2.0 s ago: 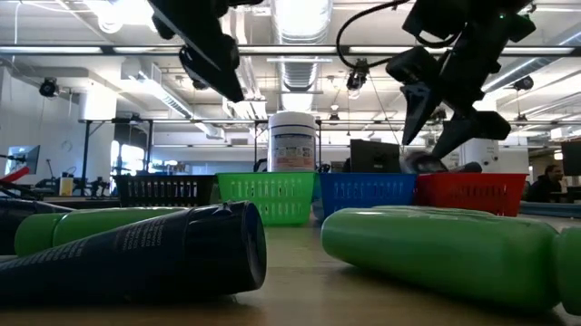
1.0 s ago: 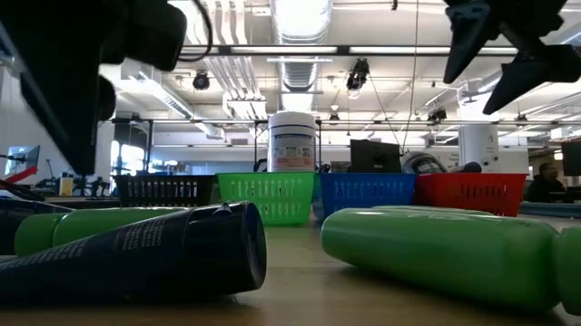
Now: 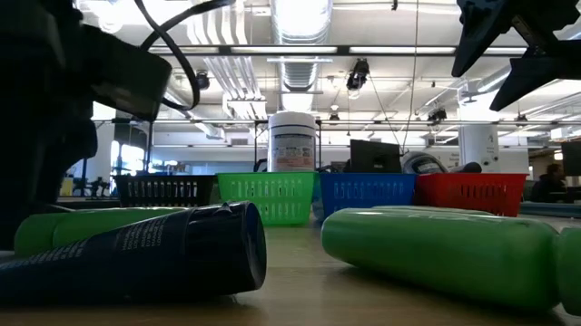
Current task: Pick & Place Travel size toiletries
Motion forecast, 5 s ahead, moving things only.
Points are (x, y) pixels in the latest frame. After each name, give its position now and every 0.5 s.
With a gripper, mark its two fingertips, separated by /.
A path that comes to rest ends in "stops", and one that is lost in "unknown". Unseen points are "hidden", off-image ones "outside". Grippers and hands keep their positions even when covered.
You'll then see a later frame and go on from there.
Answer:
dark blue tube: (16, 226) (9, 223) (88, 176) (168, 130) (227, 120) (245, 156) (263, 192) (271, 206) stops
dark blue tube: (141, 258) (141, 258) (141, 258) (141, 258) (141, 258) (141, 258) (141, 258) (141, 258) (136, 254) (125, 256) (181, 212)
robot's left gripper: (22, 249)/outside (15, 234)/outside (142, 107)/(141, 94) (168, 88)/(182, 76) (230, 132)/(244, 121) (261, 161)/(279, 149) (263, 142)/(287, 122) (158, 68)/(107, 13) (209, 217)/(126, 225) (198, 278)/(141, 309) (253, 56)/(256, 48)
robot's right gripper: (456, 78)/(493, 111) (449, 60)/(476, 95) outside/(392, 24) outside/(387, 57) outside/(410, 51) outside/(422, 61) (401, 2)/(432, 65) outside/(475, 78) outside/(496, 81) outside/(502, 83) outside/(478, 54)

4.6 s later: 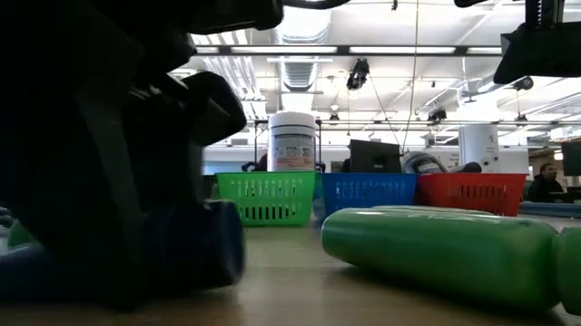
dark blue tube: (123, 257) (195, 201) (268, 144) (280, 165) (275, 197) stops
green bottle: (123, 237) (131, 237) (139, 236) (139, 236) (139, 236) (139, 236) (139, 236) (139, 236) (135, 212) (185, 92) (193, 140)
robot's left gripper: (189, 267)/(144, 286) (266, 49)/(272, 42) (276, 145)/(283, 141) (269, 153)/(285, 144) (263, 153)/(282, 141) (227, 92)/(214, 67) (147, 177)/(104, 167) (153, 234)/(65, 247) (160, 248)/(113, 257) (182, 108)/(195, 90) (185, 150)/(203, 144)
robot's right gripper: outside/(501, 83) outside/(464, 47) outside/(438, 57) (417, 8)/(444, 65) (420, 10)/(449, 69) (462, 9)/(482, 75) (529, 15)/(527, 105) (529, 28)/(492, 105) (524, 24)/(481, 102) (466, 1)/(468, 53) (425, 27)/(449, 65)

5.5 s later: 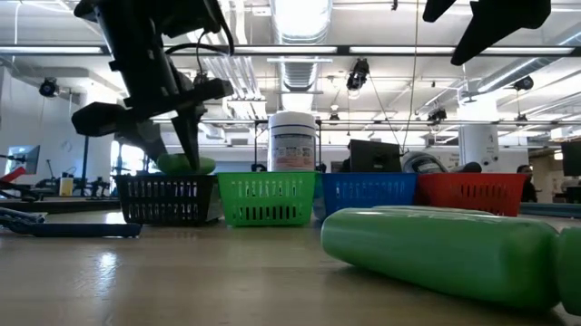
green bottle: (185, 165) (174, 206) stops
green bottle: (465, 256) (465, 256) (465, 256) (465, 256) (465, 256) (465, 256) (471, 257) (479, 257) (492, 257) (370, 134) (174, 90)
robot's left gripper: (177, 171)/(196, 166) (170, 169)/(202, 160) (160, 75)/(160, 37) (33, 86)/outside (36, 88)/outside (259, 60)/(193, 32) (407, 193)/(357, 198) (423, 227)/(384, 239) (401, 264)/(358, 276) (314, 142)/(308, 130) (161, 104)/(184, 93)
robot's right gripper: (430, 24)/(456, 66) (434, 24)/(458, 66) (484, 58)/(507, 102) (454, 71)/(503, 135) (429, 103)/(501, 147) (473, 45)/(533, 90) (487, 44)/(537, 92) (506, 43)/(548, 93) (505, 44)/(544, 93) (500, 38)/(532, 88) (474, 16)/(505, 69)

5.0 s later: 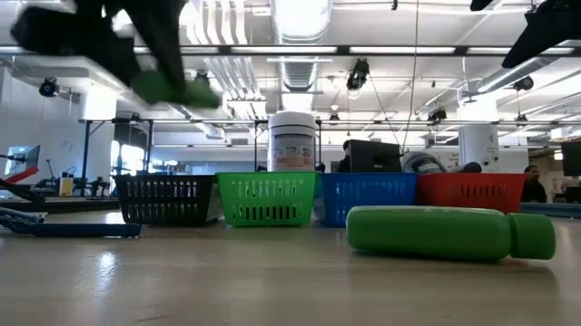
green bottle: (174, 90) (164, 142) (160, 198) stops
green bottle: (449, 234) (449, 234) (449, 234) (449, 234) (449, 234) (449, 234) (449, 234) (447, 232) (415, 212) (312, 146) (216, 105)
robot's left gripper: (161, 104)/(184, 93) (153, 174)/(173, 167) (155, 173)/(187, 161) (263, 23)/outside (390, 131)/(386, 106) (414, 168)/(411, 157) (392, 230)/(387, 238) (385, 244)/(380, 251) (378, 217)/(375, 218) (305, 180)/(310, 177) (187, 113)/(208, 94)
robot's right gripper: (474, 16)/(505, 69) (469, 20)/(501, 71) (468, 23)/(503, 73) (486, 20)/(516, 73) (488, 2)/(517, 59) (487, 3)/(518, 60) (485, 5)/(517, 61) outside/(527, 56) outside/(536, 38) outside/(508, 24) outside/(510, 26)

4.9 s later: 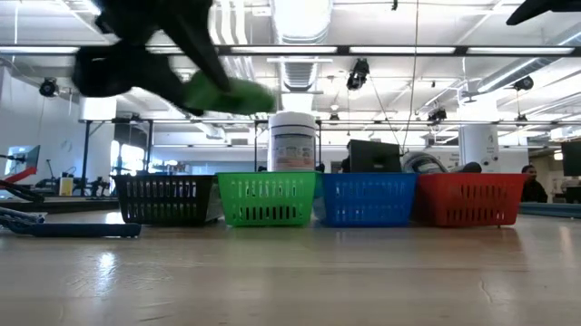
green bottle: (229, 94) (177, 146) (172, 170) (166, 181) (162, 192) stops
blue razor: (7, 216) (7, 216) (7, 216) (7, 216) (7, 216) (7, 216) (7, 216) (7, 216) (14, 204) (45, 145) (71, 97)
robot's left gripper: (207, 110)/(228, 91) (162, 155)/(183, 142) (159, 178)/(181, 167) (154, 187)/(182, 174) (132, 182)/(169, 166) (116, 112)/(105, 79) outside outside outside outside (151, 31)/(152, 29)
robot's right gripper: outside/(510, 26) outside/(510, 30) outside/(510, 32) outside/(512, 31) outside/(512, 30) outside/(518, 31) outside/(518, 34) outside/(520, 39) outside/(521, 40) outside/(520, 39) outside/(498, 10)

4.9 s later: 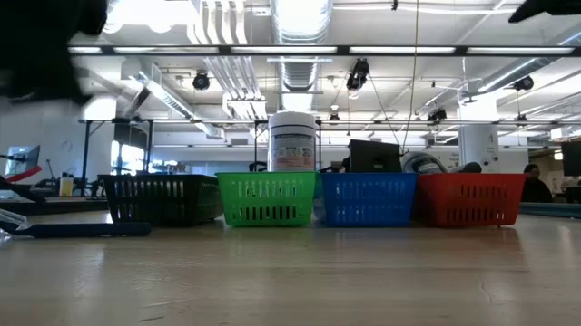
blue razor: (71, 97) hidden hidden hidden hidden hidden hidden (347, 34) (346, 142) (349, 196) (354, 212)
robot's left gripper: (85, 98)/(87, 96) outside outside outside outside outside outside outside (47, 75)/(71, 48) outside/(17, 73) outside
robot's right gripper: outside/(513, 24) outside outside outside outside outside outside (329, 28)/(332, 33) (335, 145)/(339, 148) (335, 178)/(350, 185) (327, 93)/(352, 114)

